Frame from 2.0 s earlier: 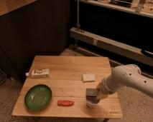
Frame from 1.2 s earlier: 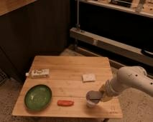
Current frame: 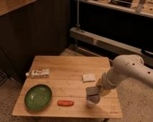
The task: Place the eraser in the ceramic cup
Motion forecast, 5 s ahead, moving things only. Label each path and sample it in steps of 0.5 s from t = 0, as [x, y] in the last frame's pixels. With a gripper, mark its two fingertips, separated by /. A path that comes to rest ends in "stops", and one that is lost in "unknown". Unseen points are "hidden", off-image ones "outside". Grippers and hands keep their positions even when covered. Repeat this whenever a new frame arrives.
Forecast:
dark gray eraser: [93, 91] [92, 91] [92, 92] [91, 92] [91, 93] [91, 93] [91, 94] [91, 94] [91, 94] stops
robot's right gripper: [98, 90]/[97, 87] [96, 89]/[96, 87] [96, 90]/[95, 88] [96, 90]/[95, 88] [96, 90]/[95, 88] [96, 91]/[95, 89] [96, 91]/[95, 89] [95, 92]/[95, 90] stops

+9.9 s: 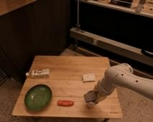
robot's right gripper: [95, 95]/[94, 93] [95, 95]/[94, 93] [95, 95]/[94, 93] [95, 95]/[94, 93] [95, 95]/[94, 93] [95, 95]/[94, 93] [95, 96]/[94, 93] [95, 99]/[93, 91] [95, 99]/[92, 91] [96, 100]/[92, 90] [97, 102]/[91, 88]

